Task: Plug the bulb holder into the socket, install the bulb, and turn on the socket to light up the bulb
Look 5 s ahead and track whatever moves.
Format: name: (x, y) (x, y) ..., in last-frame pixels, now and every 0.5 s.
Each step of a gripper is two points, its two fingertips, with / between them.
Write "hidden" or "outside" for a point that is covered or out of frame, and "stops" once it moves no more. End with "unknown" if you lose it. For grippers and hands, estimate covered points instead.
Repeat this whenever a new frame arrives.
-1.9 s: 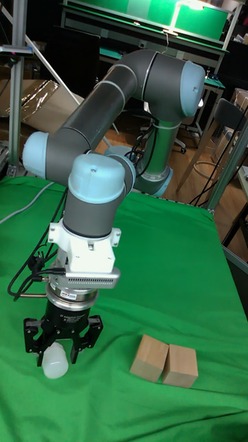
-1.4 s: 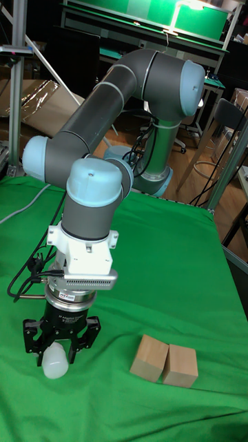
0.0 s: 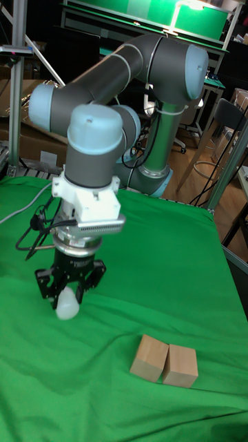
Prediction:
white light bulb: (67, 303) (63, 300) (60, 297) (56, 295) stops
black two-finger gripper: (54, 308)/(79, 303) (50, 303)/(75, 294) (45, 297)/(70, 286) (41, 291)/(65, 277) (40, 287)/(63, 275) (39, 283)/(61, 273) (38, 279)/(59, 271) (44, 287)/(63, 276) (49, 294)/(67, 281) (54, 302)/(71, 287) (53, 288)/(68, 274)

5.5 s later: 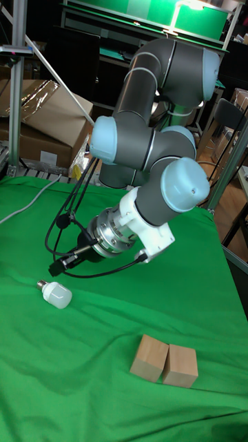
black two-finger gripper: (51, 275)/(66, 262) (53, 281)/(68, 269) (54, 288)/(71, 277) (56, 294)/(72, 283) (54, 299)/(71, 288) (53, 302)/(71, 290) (53, 304)/(71, 292) (53, 302)/(72, 291) (54, 300)/(74, 291) stops

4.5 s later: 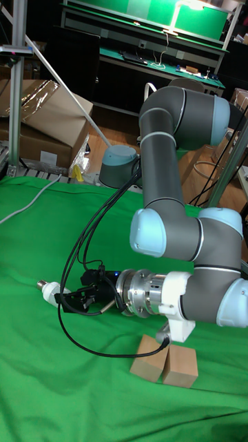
black two-finger gripper: (55, 298)/(76, 290) (54, 298)/(74, 289) (53, 302)/(73, 289) (52, 306)/(72, 288) (50, 307)/(70, 289) (49, 308)/(69, 291) (52, 309)/(71, 292) (51, 308)/(70, 291) (50, 307)/(68, 291) (50, 308)/(68, 292) (50, 308)/(67, 293)

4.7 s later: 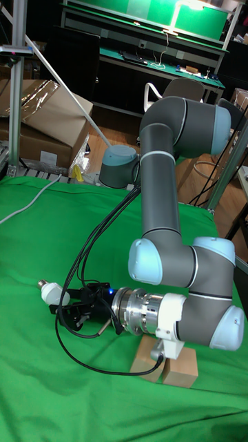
white light bulb: (54, 294) (54, 294) (54, 294) (54, 294) (55, 290) (63, 286) (78, 282) (92, 279) (87, 277) (75, 276) (62, 276)
black two-finger gripper: (50, 309)/(67, 293) (50, 308)/(67, 293) (50, 307)/(67, 293) (50, 305)/(66, 292) (51, 301)/(67, 289) (60, 295)/(75, 286) (74, 288)/(89, 283) (88, 280)/(103, 280) (85, 276)/(100, 277) (73, 274)/(89, 277) (61, 274)/(77, 276)

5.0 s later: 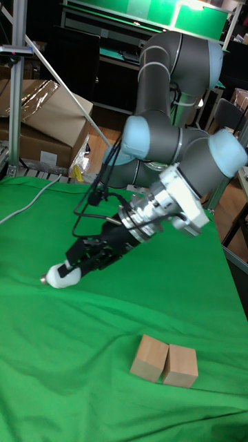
white light bulb: (62, 276) (56, 276) (45, 274) (17, 264) (8, 268) (9, 273) (5, 265) (3, 258) (4, 248) (3, 241) (0, 239)
black two-finger gripper: (61, 274)/(77, 276) (52, 274)/(71, 277) (39, 271)/(60, 276) (11, 260)/(31, 265) (0, 264)/(23, 270) (0, 270)/(24, 275) (0, 261)/(21, 266) (0, 254)/(18, 259) (0, 244)/(18, 249) (0, 236)/(16, 240) (0, 235)/(4, 239)

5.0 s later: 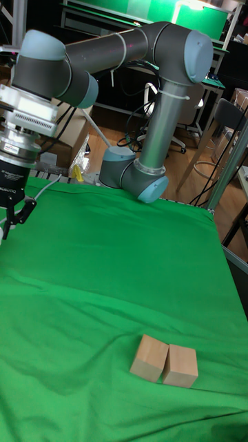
white light bulb: (0, 239) (0, 242) (0, 245) (0, 246) (0, 246) (0, 246) (0, 246) (0, 246) (0, 246) hidden hidden
black two-finger gripper: (0, 235)/(4, 239) (0, 238)/(5, 242) (0, 240)/(6, 245) (0, 242)/(6, 247) (0, 242)/(7, 247) (0, 242)/(7, 247) (0, 242)/(6, 247) (0, 242)/(5, 247) (0, 241)/(4, 246) (0, 239)/(2, 244) (0, 237)/(1, 242)

